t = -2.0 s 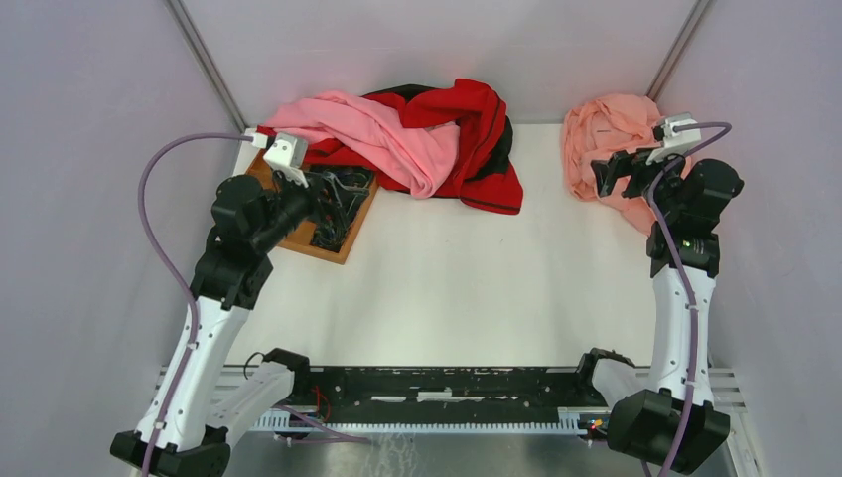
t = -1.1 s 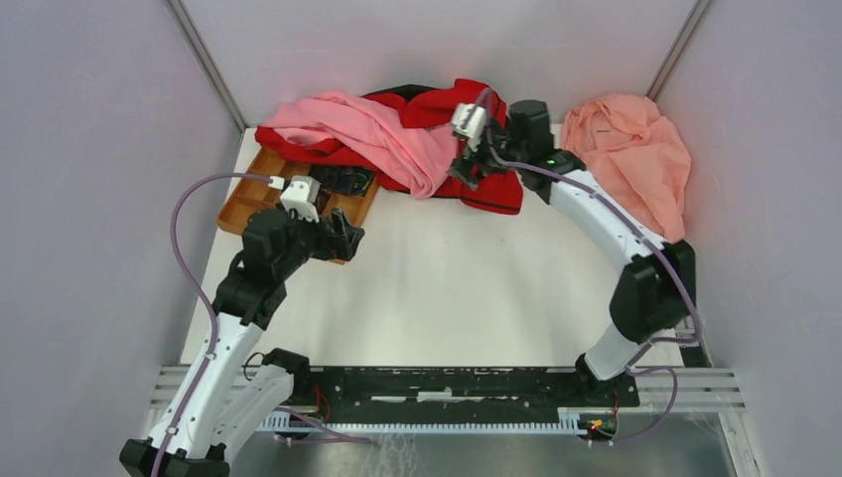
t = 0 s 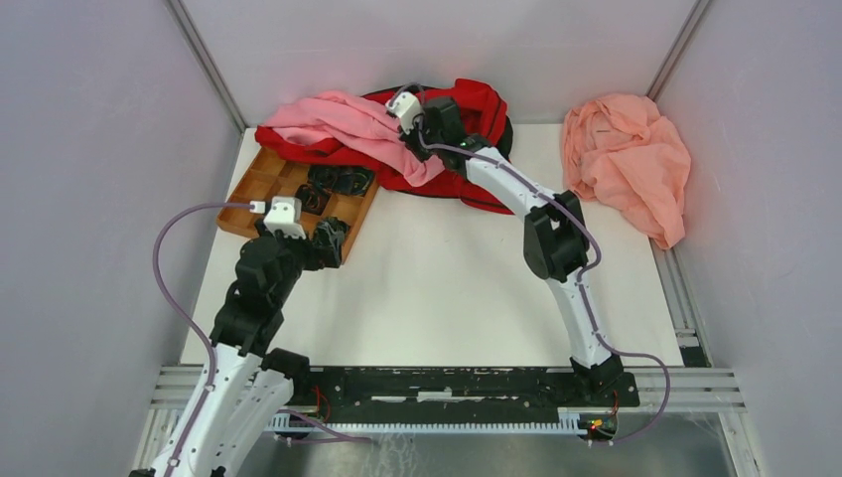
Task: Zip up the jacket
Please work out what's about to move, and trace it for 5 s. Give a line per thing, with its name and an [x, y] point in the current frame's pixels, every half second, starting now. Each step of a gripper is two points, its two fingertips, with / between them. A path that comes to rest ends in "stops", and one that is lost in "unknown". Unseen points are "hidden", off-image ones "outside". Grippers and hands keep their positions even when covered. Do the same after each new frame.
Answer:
pink jacket with pale lining: [363, 132] [386, 124] [421, 139] [507, 247] [503, 244] [483, 201] [478, 219] [473, 237] [468, 255] [468, 268] [468, 281]
robot's left gripper: [302, 230]/[339, 232] [306, 217]/[342, 223] [327, 197]/[360, 211] [331, 203]/[360, 218] [349, 216]/[373, 223] [351, 220]/[374, 226] [360, 239]/[379, 241] [389, 254]/[408, 255] [419, 231]/[449, 236] [450, 245]/[450, 245] [445, 307]/[445, 307]
robot's right gripper: [408, 142]/[408, 142] [399, 31]/[399, 31] [455, 12]/[455, 12] [516, 86]/[516, 86] [483, 103]/[483, 103] [476, 110]/[476, 110] [444, 290]/[438, 254] [508, 239]/[525, 209] [523, 225]/[545, 206] [525, 225]/[548, 206] [527, 225]/[549, 226]

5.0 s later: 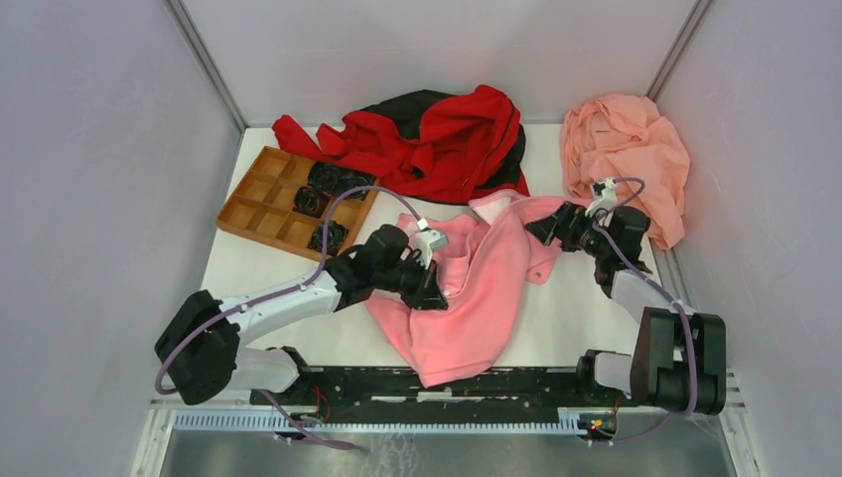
pink jacket with pale lining: [468, 282] [468, 282] [468, 282] [453, 198] [476, 226] [484, 240] [484, 240] [484, 240] [484, 240] [484, 237] [485, 232]
robot's left gripper: [446, 307]/[446, 307] [451, 315]/[451, 315] [450, 315]/[450, 315] [441, 212]/[441, 212] [496, 271]/[503, 276] [475, 262]/[496, 284] [441, 253]/[467, 277] [453, 229]/[475, 241] [460, 245]/[478, 252] [461, 248]/[461, 248] [415, 226]/[415, 226]
robot's right gripper: [526, 225]/[548, 228] [508, 223]/[529, 231] [500, 221]/[502, 222] [485, 78]/[485, 78] [513, 162]/[516, 161] [563, 196]/[591, 182] [538, 234]/[558, 217] [548, 227]/[572, 219] [530, 236]/[549, 237] [543, 212]/[543, 212] [579, 147]/[579, 147]

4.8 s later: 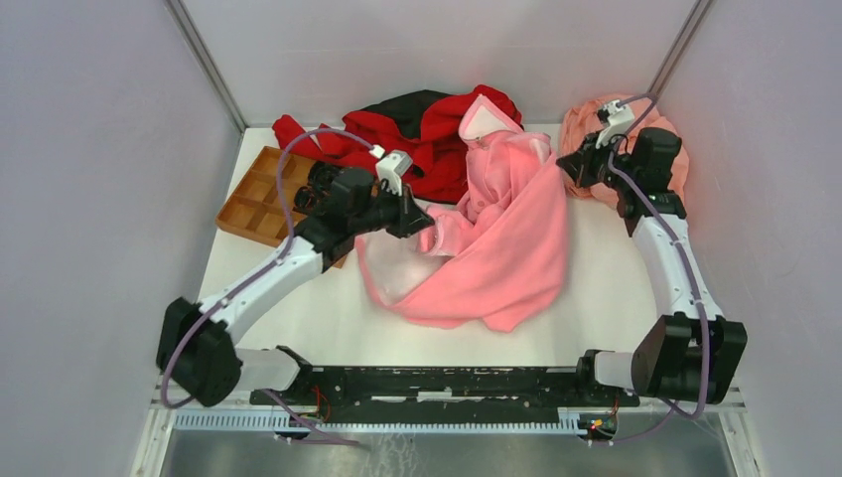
pink jacket with pale lining: [484, 231] [488, 235] [487, 237] [487, 237] [487, 227] [485, 227] [484, 231] [486, 228] [494, 208] [507, 168] [522, 126]
robot's left gripper: [433, 221]/[433, 221] [396, 252]/[396, 252] [386, 272]/[401, 276] [395, 249]/[413, 258] [402, 240]/[422, 251] [440, 206]/[461, 205] [463, 181]/[484, 184] [481, 144]/[498, 161] [487, 160]/[487, 160] [424, 69]/[424, 69] [397, 31]/[397, 31]
robot's right gripper: [561, 160]/[561, 160] [600, 173]/[600, 173] [584, 205]/[610, 197] [566, 208]/[592, 217] [572, 148]/[572, 148] [570, 177]/[570, 177] [572, 177]/[572, 177] [571, 174]/[572, 174] [575, 164]/[575, 164] [625, 51]/[625, 51] outside

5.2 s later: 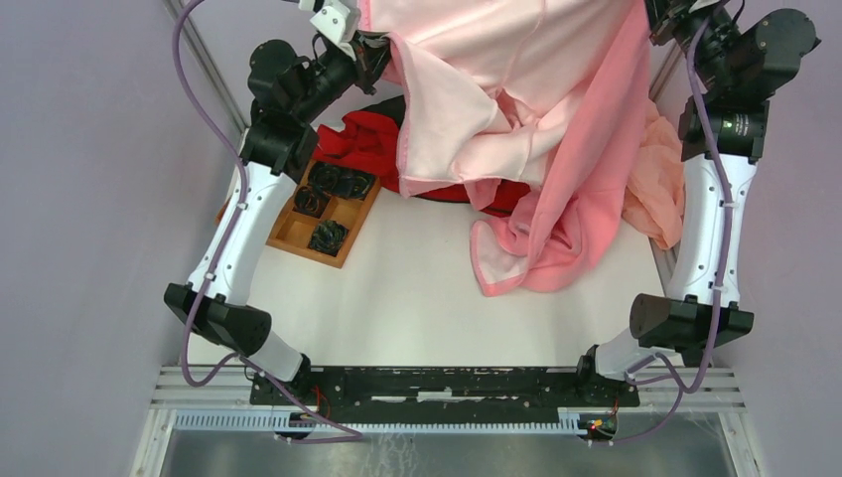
pink jacket with pale lining: [526, 121] [520, 155] [525, 194] [521, 198] [521, 198] [519, 186] [510, 184] [484, 208] [476, 224] stops
robot's left gripper: [397, 37]/[397, 37] [408, 90]/[408, 90] [446, 114]/[446, 114] [451, 114]/[451, 114] [453, 114]/[453, 114] [454, 98]/[454, 98] [453, 85]/[453, 85] [447, 86]/[458, 86] [357, 95]/[387, 98] [382, 197]/[401, 209] [438, 248]/[457, 267]
robot's right gripper: outside [616, 50]/[616, 50] [588, 148]/[621, 132] [528, 244]/[540, 204] [494, 274]/[495, 239] [483, 240]/[489, 211] [481, 218]/[481, 218] [458, 233]/[458, 233] [479, 161]/[479, 161] [482, 132]/[482, 132] [484, 126]/[484, 126]

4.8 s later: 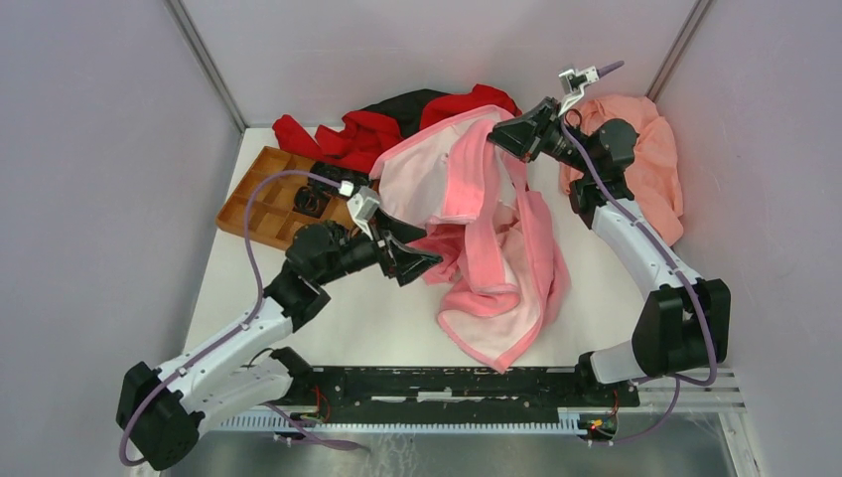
pink jacket with pale lining: [479, 229] [479, 229] [481, 229] [483, 203] [459, 198] [436, 214] [438, 230] stops
robot's left gripper: [426, 231]/[441, 253] [447, 257]/[470, 271] [475, 252]/[475, 252] [446, 157]/[446, 157] [422, 47]/[422, 47] [381, 146]/[381, 146] [390, 245]/[390, 245] [389, 273]/[389, 273] stops
robot's right gripper: [483, 128]/[483, 128] [485, 124]/[485, 124] [502, 114]/[502, 114] [541, 81]/[541, 81] [582, 61]/[582, 61] [494, 206]/[502, 196] [526, 197]/[538, 150] [442, 252]/[430, 213] [423, 233]/[400, 212] [440, 225]/[416, 203] [453, 225]/[429, 204]

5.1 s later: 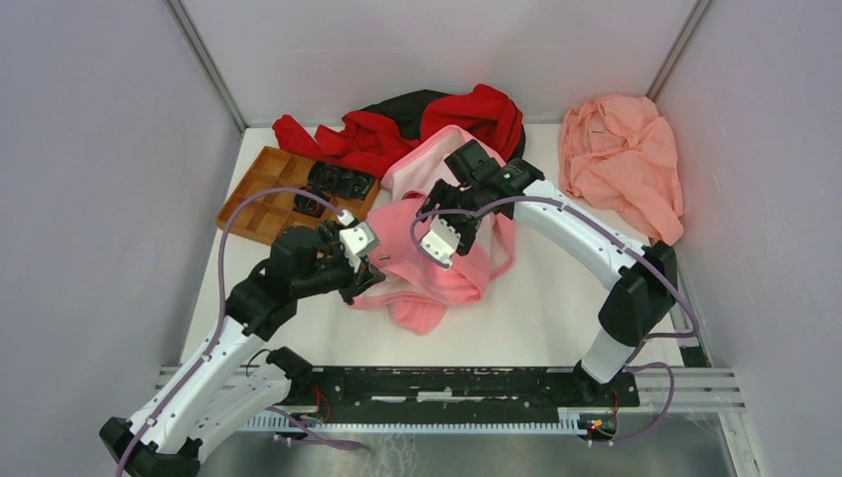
pink jacket with pale lining: [438, 231] [438, 231] [438, 232] [438, 215] [451, 191] [481, 209] [461, 230] [470, 220] [474, 212] [485, 191] [497, 215]
robot's left gripper: [385, 276]/[385, 276] [384, 276]/[384, 276] [379, 270]/[379, 270] [344, 173]/[344, 173] [258, 64]/[258, 64] [272, 77]/[272, 77] [379, 104]/[379, 104] [397, 97]/[397, 97] [379, 85]/[379, 85] [303, 69]/[303, 69] [315, 53]/[315, 53]
robot's right gripper: [450, 227]/[426, 205] [447, 216]/[435, 205] [454, 198]/[454, 198] [519, 93]/[519, 93] outside [654, 31]/[654, 31] [597, 110]/[597, 110] [632, 113]/[632, 113] [627, 103]/[627, 103] [703, 57]/[703, 57] [740, 47]/[740, 47]

